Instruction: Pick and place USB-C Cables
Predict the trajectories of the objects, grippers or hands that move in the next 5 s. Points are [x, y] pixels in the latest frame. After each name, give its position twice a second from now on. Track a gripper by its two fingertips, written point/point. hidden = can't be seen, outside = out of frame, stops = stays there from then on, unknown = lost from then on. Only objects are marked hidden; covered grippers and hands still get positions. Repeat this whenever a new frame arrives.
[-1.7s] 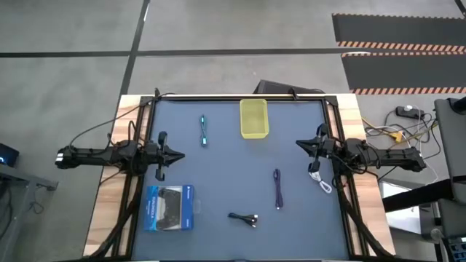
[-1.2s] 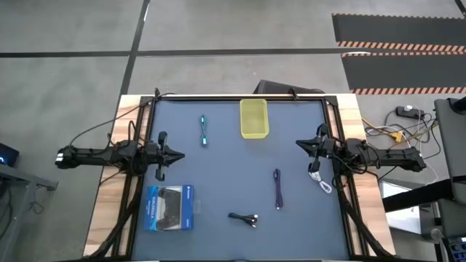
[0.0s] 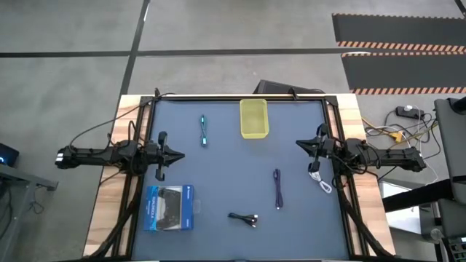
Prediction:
robot's left gripper: [185, 157]/[185, 157] [185, 157]/[185, 157] [180, 150]/[180, 150] [175, 132]/[175, 132] [187, 128]/[187, 128] [209, 131]/[209, 131] [218, 135]/[218, 135] [210, 132]/[210, 132] [205, 133]/[205, 133] [204, 129]/[205, 129] [202, 127]/[208, 127]
robot's right gripper: [296, 143]/[296, 143] [296, 143]/[296, 143] [296, 144]/[296, 144] [299, 141]/[299, 141] [312, 130]/[312, 130] [313, 128]/[313, 128] [313, 129]/[313, 129] [308, 133]/[308, 133] stops

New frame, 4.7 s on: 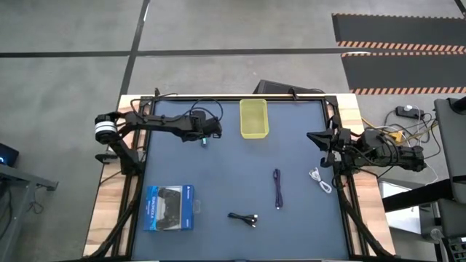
teal cable: [204, 130] [204, 130] [204, 130] [204, 130] [204, 130] [209, 127] [223, 120] [239, 113] [248, 109] [255, 106] [260, 104]
robot's left gripper: [202, 128]/[206, 129] [201, 127]/[208, 128] [202, 130]/[208, 131] [205, 131]/[207, 131] [205, 131]/[206, 131] [210, 127]/[211, 127] [224, 121]/[225, 121] [243, 117]/[243, 117] [247, 114]/[247, 114] [255, 112]/[255, 112] [262, 111]/[262, 111]

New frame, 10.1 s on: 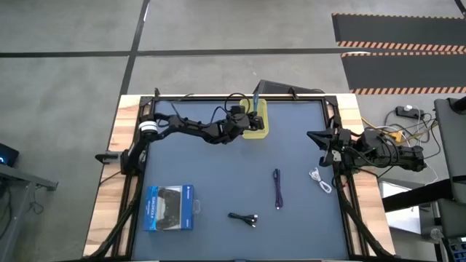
teal cable: [256, 108] [256, 110] [258, 120] stops
robot's left gripper: [254, 112]/[255, 112] [254, 112]/[256, 112] [254, 112]/[256, 112] [259, 113]/[261, 113] [261, 118]/[263, 121] [239, 131]/[240, 134] [224, 127]/[225, 131] [215, 119]/[218, 123] [213, 125]/[214, 129] [211, 145]/[211, 149] [201, 139]/[201, 143]
robot's right gripper: [307, 133]/[307, 133] [307, 133]/[307, 133] [307, 133]/[307, 133] [308, 133]/[308, 133] [308, 135]/[308, 135] [296, 141]/[296, 141] [286, 153]/[286, 153] [273, 161]/[273, 161] [281, 174]/[281, 174] [279, 180]/[279, 180] [276, 181]/[277, 180]

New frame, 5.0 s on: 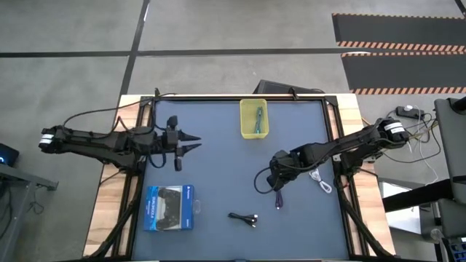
purple cable: [278, 189] [278, 189] [278, 189] [278, 189] [277, 189] [275, 188] [268, 184] [259, 174] [249, 164] [242, 150] [236, 134]
robot's right gripper: [276, 181]/[277, 180] [273, 184]/[280, 180] [268, 187]/[275, 183] [266, 187]/[273, 183] [268, 185]/[270, 184] [265, 185]/[266, 184] [259, 183]/[259, 182] [251, 175]/[252, 174] [242, 160]/[243, 159] [235, 135]/[235, 135] [229, 121]/[230, 121]

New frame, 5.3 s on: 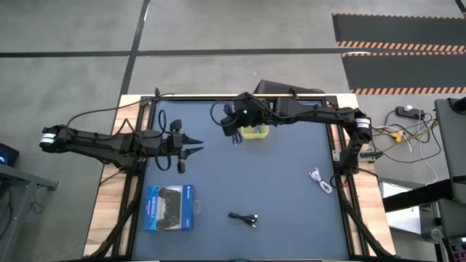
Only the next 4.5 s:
purple cable: [232, 124] [228, 117] [231, 113] [243, 110] [252, 111] [254, 113] [253, 111] stops
robot's right gripper: [230, 114]/[231, 114] [223, 108]/[224, 108] [229, 105]/[230, 104] [240, 99]/[241, 99] [250, 105]/[251, 105] [252, 104]/[253, 104] [248, 103]/[248, 103] [247, 105]/[247, 105] stops

